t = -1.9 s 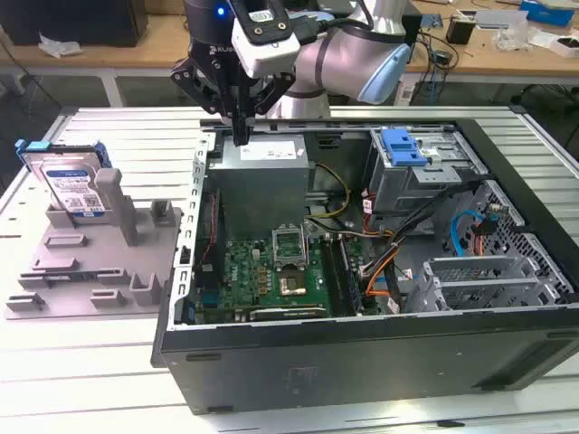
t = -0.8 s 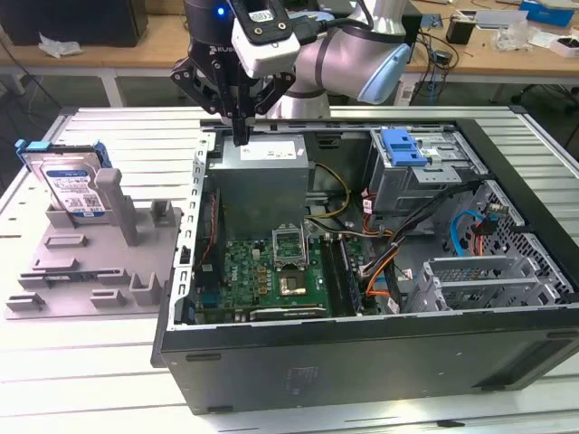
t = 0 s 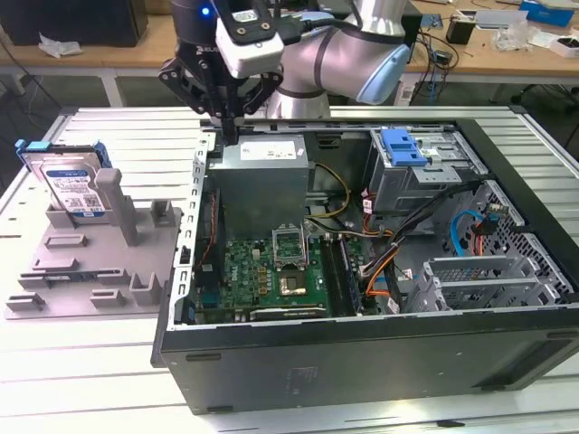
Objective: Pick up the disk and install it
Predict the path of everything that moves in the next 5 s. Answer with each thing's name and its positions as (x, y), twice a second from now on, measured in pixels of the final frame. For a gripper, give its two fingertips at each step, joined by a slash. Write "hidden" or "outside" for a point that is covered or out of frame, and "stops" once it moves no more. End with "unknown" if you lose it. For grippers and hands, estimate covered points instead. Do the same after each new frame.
gripper: (232, 137)/(232, 137) (216, 137)/(215, 136) (194, 135)/(193, 135) (168, 133)/(168, 133) (148, 129)/(148, 129) (128, 125)/(128, 125) (111, 121)/(111, 121) (94, 117)/(94, 117) (81, 114)/(81, 114) (74, 111)/(74, 111) (74, 111)/(74, 111)

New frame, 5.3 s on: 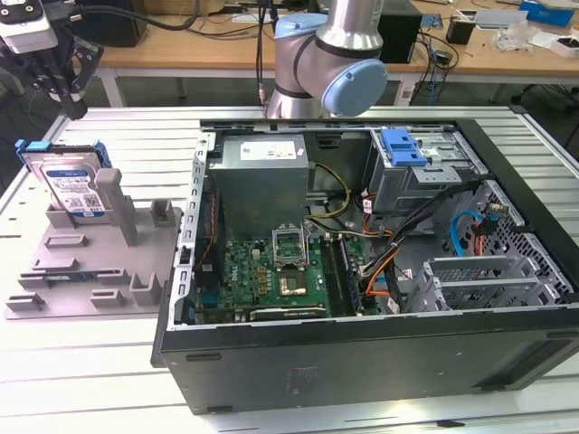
gripper: (75, 111)/(74, 111) (75, 111)/(74, 111) (74, 111)/(74, 111) (71, 111)/(70, 111) (68, 111)/(67, 111) (66, 111)/(66, 111) (66, 111)/(65, 111) (66, 111)/(63, 112) (73, 110)/(55, 114) (75, 109)/(49, 116) (74, 109)/(49, 117)

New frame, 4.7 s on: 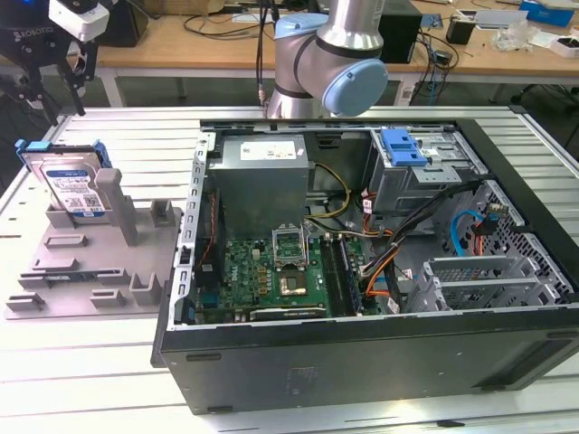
gripper: (74, 109)/(49, 117) (73, 109)/(49, 118) (72, 109)/(49, 119) (71, 109)/(50, 120) (69, 109)/(50, 121) (67, 110)/(51, 122) (66, 110)/(52, 122) (65, 110)/(53, 123) stops

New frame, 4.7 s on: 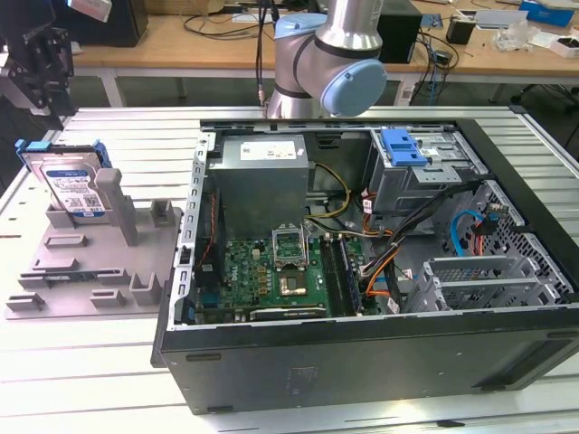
gripper: (62, 111)/(50, 124) (61, 112)/(51, 125) (57, 113)/(48, 126) (54, 113)/(46, 126) (50, 115)/(42, 128) (47, 116)/(39, 129) (43, 118)/(36, 131) (39, 120)/(32, 133) (35, 122)/(28, 135) stops

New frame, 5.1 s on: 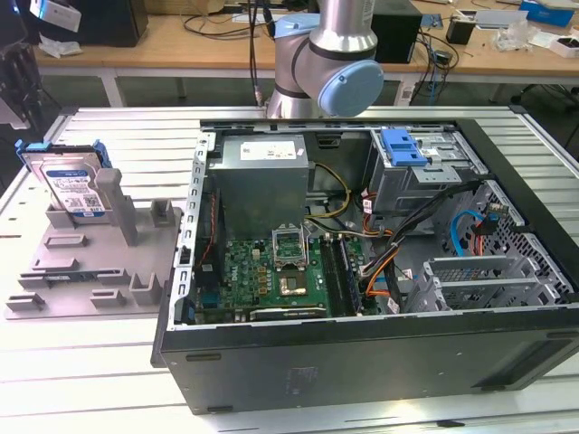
gripper: (36, 124)/(29, 137) (37, 125)/(30, 138) (37, 127)/(31, 140) (38, 127)/(31, 141) (41, 130)/(33, 146) (41, 133)/(32, 149) (42, 135)/(32, 151) (43, 137)/(32, 153) (43, 138)/(33, 154) stops

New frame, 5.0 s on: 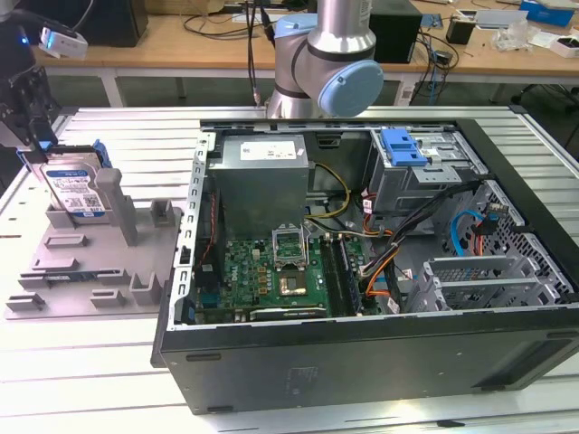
gripper: (45, 141)/(35, 158) (46, 143)/(36, 159) (47, 145)/(37, 161) (48, 146)/(38, 163) (49, 148)/(39, 165) (50, 150)/(40, 166) (51, 151)/(41, 168) (51, 153)/(41, 169) stops

